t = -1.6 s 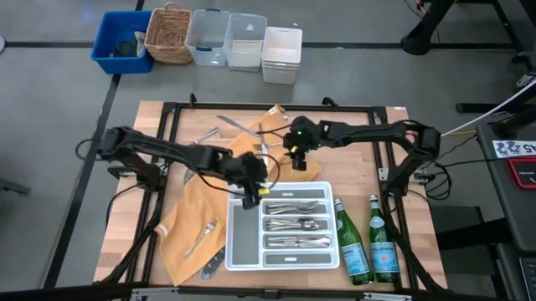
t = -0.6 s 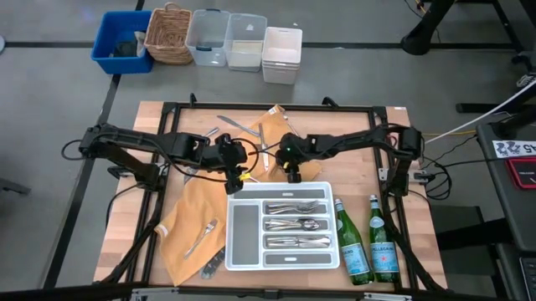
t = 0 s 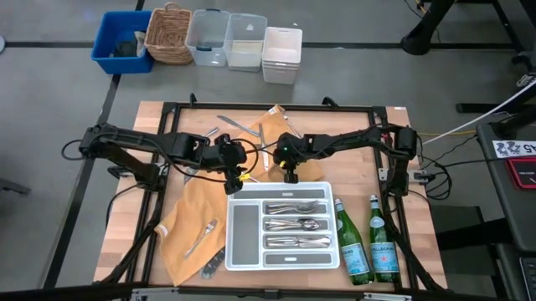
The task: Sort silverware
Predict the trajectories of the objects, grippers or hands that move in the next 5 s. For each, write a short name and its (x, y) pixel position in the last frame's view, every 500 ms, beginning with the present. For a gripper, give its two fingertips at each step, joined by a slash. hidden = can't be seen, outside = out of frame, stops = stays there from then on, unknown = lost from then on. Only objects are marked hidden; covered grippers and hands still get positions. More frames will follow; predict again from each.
silver fork: (279, 165) (267, 148) (252, 125) (234, 105) (231, 105) (231, 107) (233, 110) (235, 112) (236, 114) (240, 117) (248, 125)
robot's left gripper: (245, 162)/(246, 167) (246, 157)/(248, 162) (230, 147)/(234, 152) (236, 133)/(239, 139) (239, 104)/(246, 115) (243, 102)/(250, 115) (253, 110)/(256, 116) (254, 114)/(254, 115) (254, 116)/(254, 116) (254, 119)/(254, 119) (254, 126)/(254, 126)
robot's right gripper: (278, 165)/(278, 165) (273, 158)/(273, 158) (251, 128)/(251, 128) (234, 97)/(234, 96) (234, 98)/(234, 97) (235, 101)/(235, 100) (235, 104)/(235, 103) (235, 106)/(235, 105) (235, 106)/(235, 105) (237, 109)/(236, 101) (261, 116)/(261, 108)

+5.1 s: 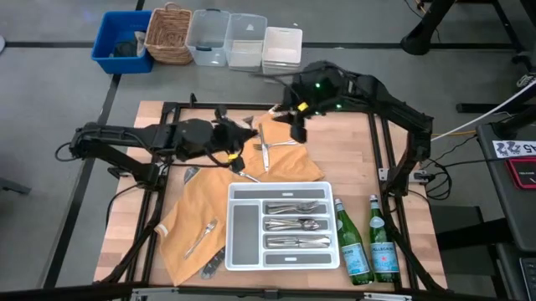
silver fork: (250, 128) (271, 170) (280, 184) (288, 197) (294, 205) stops
robot's left gripper: (258, 132)/(258, 132) (282, 176)/(282, 176) (279, 204)/(279, 204) (277, 210)/(277, 212) (276, 204)/(276, 209) (270, 181)/(269, 184) (261, 163)/(261, 166) (260, 133)/(261, 136) stops
robot's right gripper: (274, 118)/(275, 110) (310, 128)/(311, 120) (311, 127)/(312, 119) (311, 127)/(312, 120) (309, 130)/(311, 123) (295, 137)/(296, 130) (280, 131)/(282, 125) (279, 138)/(281, 132) (279, 138)/(280, 132) (290, 122)/(294, 118) (290, 127)/(293, 123)

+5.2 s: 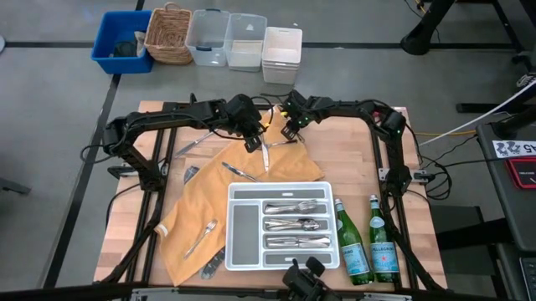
silver spoon: (291, 125) (292, 125) (290, 114) (289, 103) (286, 93) (279, 87) (276, 85) (276, 90) (277, 94) (278, 100) (277, 118)
robot's left gripper: (258, 129)/(260, 132) (258, 129)/(260, 132) (258, 129)/(260, 132) (269, 121)/(271, 123) (277, 116)/(279, 118) (282, 107)/(284, 110) (283, 107)/(284, 110) (286, 101)/(288, 104) (287, 103)/(287, 104) (287, 106)/(287, 106) (286, 124)/(286, 124)
robot's right gripper: (290, 126)/(293, 123) (293, 126)/(293, 126) (304, 126)/(304, 125) (303, 107)/(303, 107) (283, 89)/(283, 89) (277, 84)/(277, 84) (277, 88)/(277, 88) (277, 91)/(277, 91) (278, 93)/(278, 93) (278, 94)/(278, 92) (288, 91)/(286, 86)

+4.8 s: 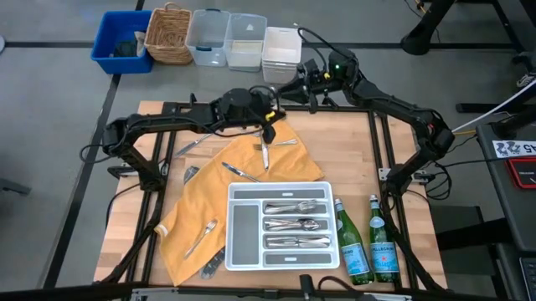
silver spoon: (278, 107) (276, 135) (280, 171) (285, 206) (290, 221) (293, 222) stops
robot's left gripper: (286, 114)/(286, 114) (285, 143)/(285, 143) (284, 188)/(284, 188) (278, 222)/(278, 222) (274, 230)/(274, 231) (274, 223)/(274, 227) (241, 230)/(242, 233) (209, 240)/(212, 243) (206, 233)/(210, 238) stops
robot's right gripper: (280, 94)/(279, 88) (300, 96)/(298, 93) (304, 111)/(307, 109) (302, 138)/(305, 134) (297, 159)/(299, 154) (297, 164)/(298, 159) (302, 172)/(304, 167) (302, 191)/(302, 184) (302, 208)/(301, 201) stops

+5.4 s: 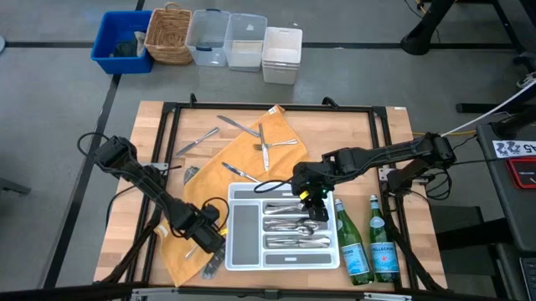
silver fork: (203, 238) (203, 238) (204, 237) (213, 231) (221, 226) (262, 203) (287, 199) (293, 206) stops
robot's left gripper: (208, 232)/(213, 237) (210, 224)/(216, 228) (212, 226)/(215, 229) (212, 229)/(212, 229) (228, 226)/(228, 226) (281, 192)/(281, 192) (286, 199)/(287, 199) (290, 201)/(291, 203) (287, 180)/(288, 185) (267, 151)/(269, 154) (248, 135)/(252, 136)
robot's right gripper: (302, 211)/(301, 204) (302, 211)/(301, 203) (302, 211)/(301, 203) (302, 211)/(301, 203) (302, 211)/(301, 203) (316, 209)/(316, 202) (324, 196)/(324, 189) (324, 193)/(324, 186) (319, 184)/(320, 177) (287, 154)/(289, 147) (274, 137)/(277, 133)

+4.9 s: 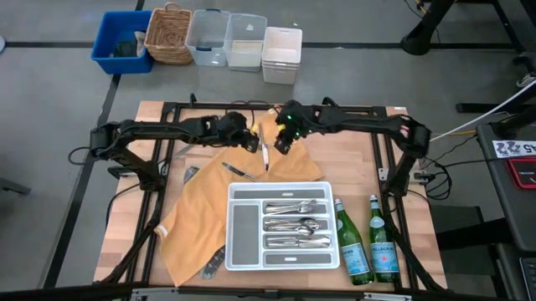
robot's left gripper: (251, 137)/(254, 139) (245, 129)/(249, 130) (244, 128)/(248, 130) (238, 138)/(242, 141) (236, 151)/(239, 154) (252, 141)/(255, 143) (261, 139)/(265, 140) (261, 140)/(264, 139) (262, 140)/(266, 140) stops
robot's right gripper: (276, 138)/(280, 133) (261, 138)/(265, 136) (262, 137)/(266, 136) (256, 147)/(260, 146) (259, 149)/(263, 148) (269, 157)/(272, 155) (283, 135)/(287, 133) (286, 129)/(289, 128) (286, 129)/(289, 127) (286, 130)/(289, 127) (288, 134)/(291, 131)

